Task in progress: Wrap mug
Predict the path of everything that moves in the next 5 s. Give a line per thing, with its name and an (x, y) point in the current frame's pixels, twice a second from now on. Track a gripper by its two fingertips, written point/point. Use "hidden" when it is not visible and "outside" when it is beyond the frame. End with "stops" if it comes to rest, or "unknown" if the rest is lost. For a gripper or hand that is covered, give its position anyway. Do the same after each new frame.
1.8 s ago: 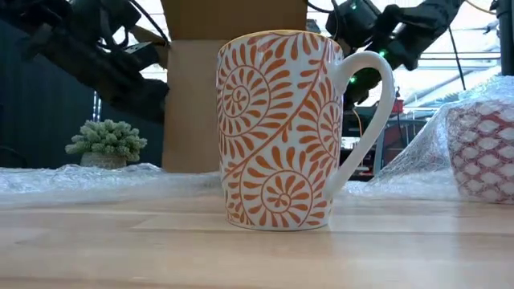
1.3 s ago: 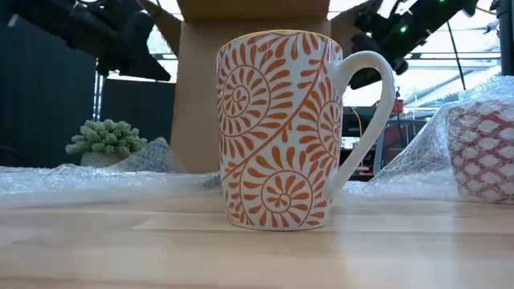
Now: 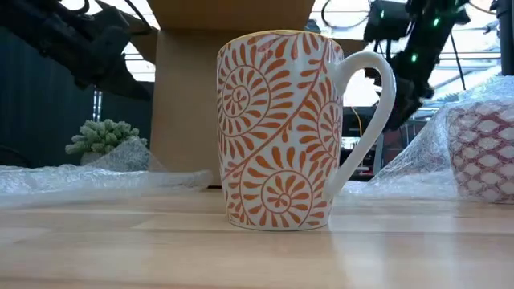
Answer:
open cardboard box: (233, 90) (240, 88) (245, 88) (249, 86) (250, 83) (250, 82) (250, 82) (252, 83) (259, 83) (264, 83) (266, 83)
red lattice-patterned mug: (490, 152) (490, 152) (490, 152) (488, 152) (485, 153) (484, 153) (483, 153) (483, 153) (482, 153) (472, 151) (459, 150)
bubble wrap sheet: (377, 155) (377, 155) (377, 154) (381, 151) (392, 147) (402, 145) (412, 141) (426, 142) (431, 143) stops
left gripper: (151, 100)/(148, 96) (150, 102)/(147, 98) (154, 89)/(151, 85) (158, 61)/(154, 57) (149, 46)/(145, 42) (127, 43)/(122, 40) (174, 71)/(169, 68) (230, 69)/(223, 65) (255, 105)/(246, 100) (254, 124)/(246, 118) (253, 125)/(245, 119)
right gripper: (376, 131)/(385, 134) (384, 165)/(403, 169) (387, 164)/(408, 168) (394, 146)/(406, 150) (400, 124)/(408, 126) (415, 109)/(422, 111) (434, 93)/(441, 96) (462, 100)/(470, 102) (457, 103)/(470, 106) (443, 112)/(458, 114) (428, 110)/(442, 112)

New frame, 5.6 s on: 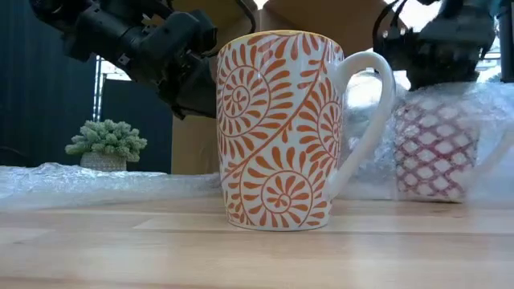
red lattice-patterned mug: (443, 149) (432, 151) stops
bubble wrap sheet: (431, 139) (433, 140) (434, 131) (436, 138) (436, 142) (436, 144) (432, 139) (428, 135) (425, 128) (424, 118) (424, 113)
left gripper: (253, 123)/(245, 116) (253, 122)/(245, 116) (253, 122)/(245, 116) (253, 122)/(245, 116) (254, 122)/(246, 116) (255, 122)/(247, 116) (265, 112)/(266, 101) (274, 101)/(284, 87) (286, 93)/(302, 77) (302, 88)/(319, 73) (321, 80)/(339, 64)
right gripper: (410, 104)/(422, 106) (399, 71)/(427, 89) (398, 53)/(424, 69) (413, 73)/(467, 86) (417, 76)/(465, 94) (418, 72)/(450, 98) (411, 76)/(454, 109) (405, 80)/(458, 120) (401, 82)/(461, 128) stops

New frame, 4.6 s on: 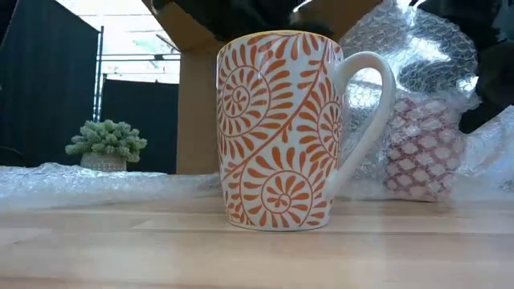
red lattice-patterned mug: (429, 149) (429, 149) (428, 149) (430, 148) (432, 147) (446, 151) (447, 152) (447, 152) (447, 152) (451, 148) (454, 148)
bubble wrap sheet: (424, 116) (424, 113) (424, 114) (426, 120) (427, 123) (430, 120) (431, 126) (432, 124) (432, 124) (433, 128) (435, 121)
left gripper: (305, 87)/(323, 72) (328, 79)/(347, 62) (364, 74)/(387, 57) (410, 80)/(434, 67) (411, 85)/(432, 74) (411, 81)/(434, 71) (414, 82)/(436, 72) (418, 81)/(440, 72) (418, 81)/(441, 72) (418, 80)/(440, 71) (393, 69)/(411, 57)
right gripper: (401, 82)/(462, 131) (401, 82)/(462, 132) (402, 82)/(461, 132) (410, 84)/(469, 135) (414, 87)/(457, 133) (430, 82)/(475, 121) (426, 68)/(463, 102) (442, 18)/(463, 31) (462, 34)/(485, 51) (450, 75)/(496, 83) (449, 103)/(474, 108)

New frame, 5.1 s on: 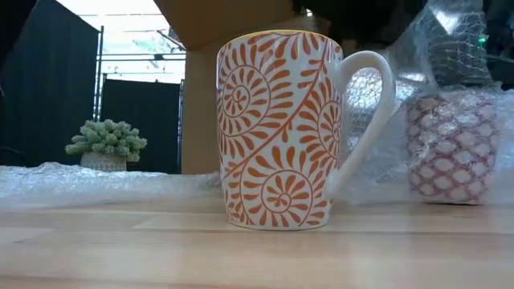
red lattice-patterned mug: (455, 148) (455, 149) (456, 149) (460, 149) (460, 149) (461, 149) (463, 149) (467, 149) stops
bubble wrap sheet: (435, 119) (435, 118) (436, 121) (439, 129) (439, 129) (439, 132) (439, 140) (440, 144) stops
left gripper: (387, 66)/(403, 53) (365, 72)/(385, 58) (406, 56)/(420, 43) (458, 18)/(466, 5) (460, 18)/(468, 5) (460, 18)/(468, 5) (460, 18)/(468, 5) (458, 15)/(467, 3) (439, 41)/(451, 30) (391, 95)/(405, 89) (370, 105)/(381, 103)
right gripper: (450, 108)/(467, 112) (451, 108)/(469, 112) (454, 103)/(476, 105) (454, 73)/(493, 70) (461, 36)/(488, 58) (446, 56)/(475, 73) (429, 70)/(454, 80) (422, 79)/(443, 84) (428, 80)/(446, 85) (430, 80)/(448, 86) (433, 81)/(451, 87)

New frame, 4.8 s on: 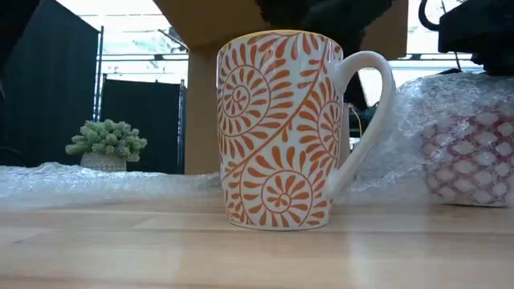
bubble wrap sheet: (442, 143) (445, 142) (448, 140) (451, 139) (455, 137) (458, 135) (460, 130) (463, 126) (463, 127) (463, 130) (463, 133)
left gripper: (357, 109)/(369, 108) (388, 100)/(399, 96) (420, 90)/(429, 84) (451, 81)/(459, 71) (461, 75)/(469, 65) (468, 68)/(476, 58) (463, 62)/(472, 50) (459, 55)/(468, 42) (455, 59)/(464, 47) (452, 71)/(461, 61) (449, 84)/(458, 75)
right gripper: (430, 80)/(448, 86) (437, 83)/(454, 88) (443, 86)/(460, 91) (450, 88)/(466, 93) (456, 87)/(472, 91) (464, 82)/(480, 87) (475, 64)/(492, 70) (486, 46)/(503, 53) (490, 33)/(509, 40) (491, 23)/(510, 30) (491, 13)/(512, 20)

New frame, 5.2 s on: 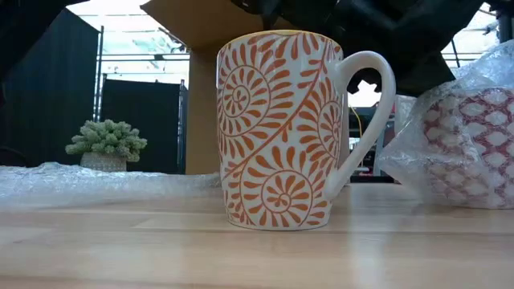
bubble wrap sheet: (463, 135) (463, 142) (463, 146) (464, 147) (464, 146) (463, 147) (463, 146) (461, 145) (455, 143) stops
left gripper: (448, 88)/(457, 81) (451, 91)/(460, 85) (453, 92)/(462, 86) (450, 75)/(459, 68) (450, 66)/(459, 59) (457, 94)/(467, 88) (458, 94)/(467, 88) (457, 93)/(466, 87) (454, 91)/(464, 84) stops
right gripper: (492, 10)/(512, 16) (478, 58)/(498, 65) (453, 68)/(476, 88) (439, 64)/(465, 89) (440, 65)/(465, 89) (445, 64)/(471, 86) (454, 71)/(481, 75) (457, 73)/(483, 72) (452, 67)/(473, 80) (454, 69)/(473, 84) (452, 83)/(472, 93)

